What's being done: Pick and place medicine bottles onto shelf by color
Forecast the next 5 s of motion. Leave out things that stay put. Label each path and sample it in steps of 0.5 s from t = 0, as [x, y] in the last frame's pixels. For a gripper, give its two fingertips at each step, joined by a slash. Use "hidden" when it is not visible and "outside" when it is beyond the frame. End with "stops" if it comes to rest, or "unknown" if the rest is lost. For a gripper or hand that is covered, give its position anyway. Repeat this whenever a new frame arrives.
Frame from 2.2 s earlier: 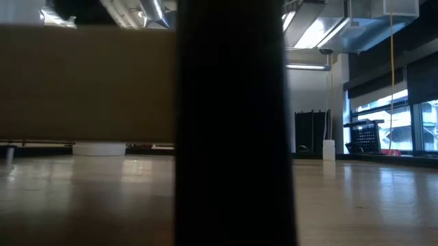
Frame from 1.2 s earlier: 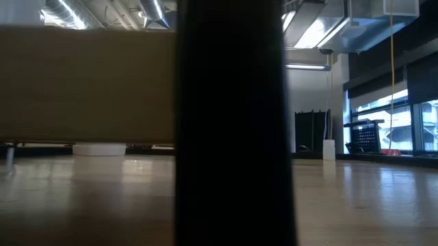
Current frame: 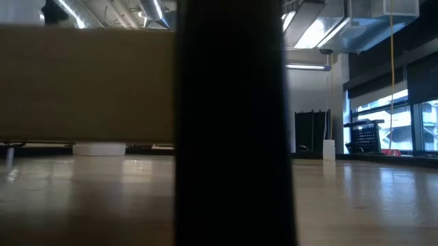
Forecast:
yellow-green medicine bottle: hidden hidden hidden [79, 131] [80, 136] [81, 140] [80, 142] [81, 144] stops
left gripper: [55, 79]/[74, 79] [62, 89]/[79, 89] [66, 107]/[83, 107] [71, 124]/[88, 124] [72, 129]/[88, 129] [73, 132]/[89, 132] [72, 134]/[88, 134] [72, 136]/[89, 136] [71, 137]/[93, 137] [70, 128]/[96, 128] [71, 115]/[99, 115]

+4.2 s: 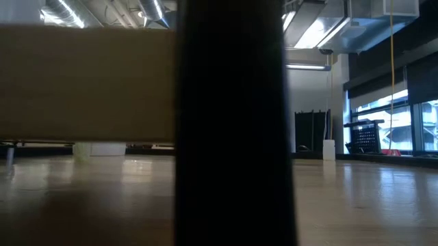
left gripper: [70, 137]/[94, 137] [71, 123]/[97, 123] [71, 109]/[100, 109] [72, 96]/[103, 96] [73, 108]/[99, 108] [73, 119]/[95, 119] [74, 131]/[92, 131] [75, 104]/[93, 104] [69, 83]/[88, 83] [54, 87]/[71, 87] [42, 91]/[59, 91]

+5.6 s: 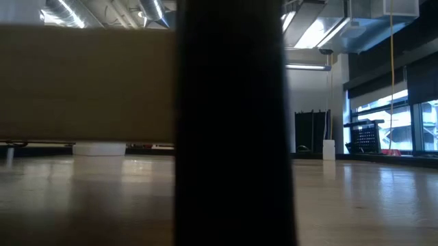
left gripper: [38, 99]/[55, 99] [38, 103]/[55, 103] [36, 103]/[57, 103] [34, 101]/[59, 101] [36, 94]/[62, 94] [50, 74]/[77, 74] [83, 53]/[111, 51] [112, 47]/[139, 44] [122, 56]/[149, 53] [128, 67]/[155, 66] [137, 76]/[165, 76]

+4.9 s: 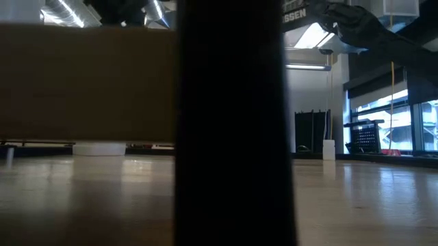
left gripper: [136, 75]/[163, 75] [144, 79]/[171, 79] [161, 68]/[185, 68] [179, 54]/[203, 54] [181, 51]/[205, 51] stops
right gripper: [200, 90]/[224, 90] [197, 99]/[219, 99] [202, 89]/[222, 89] [218, 55]/[240, 55] [230, 61]/[254, 61] [233, 77]/[259, 77] [236, 101]/[263, 101] [231, 117]/[258, 117] [227, 125]/[254, 125] [224, 132]/[252, 132] [223, 140]/[250, 140]

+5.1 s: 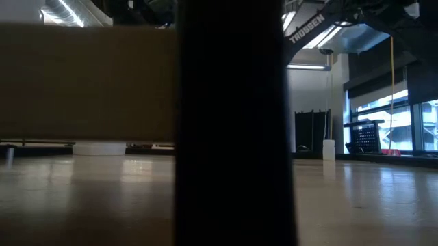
white medicine bottle: hidden hidden hidden hidden hidden hidden hidden [159, 8] [155, 6] [147, 3] [142, 5]
left gripper: [181, 51]/[205, 51] [181, 51]/[205, 51] [181, 51]/[205, 51] [181, 51]/[205, 51] [181, 51]/[205, 51] [171, 47]/[195, 46] [144, 35]/[168, 32] [118, 24]/[142, 18] [106, 18]/[129, 10] [103, 16]/[124, 5] [98, 14]/[125, 1]
right gripper: [222, 140]/[250, 140] [222, 143]/[246, 143] [222, 143]/[245, 143] [216, 107]/[240, 107] [209, 70]/[236, 70] [197, 41]/[224, 42] [176, 25]/[204, 26] [155, 8]/[183, 10] outside outside outside

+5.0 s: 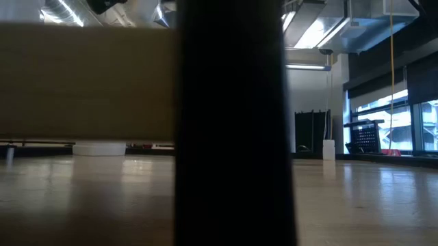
white medicine bottle: [142, 5] hidden [152, 136] [151, 140] [150, 144] [149, 146] [149, 146] [149, 146] [149, 146] [150, 146] [144, 131]
left gripper: [98, 14]/[125, 1] outside outside outside [89, 44]/[116, 44] [99, 68]/[130, 68] [116, 104]/[150, 104] [130, 126]/[164, 126] [136, 133]/[163, 133] [139, 133]/[162, 133] [133, 120]/[155, 120]
right gripper: outside [136, 65]/[161, 65] [140, 123]/[164, 123] [165, 92]/[191, 92] [189, 60]/[218, 60] outside outside outside outside outside outside

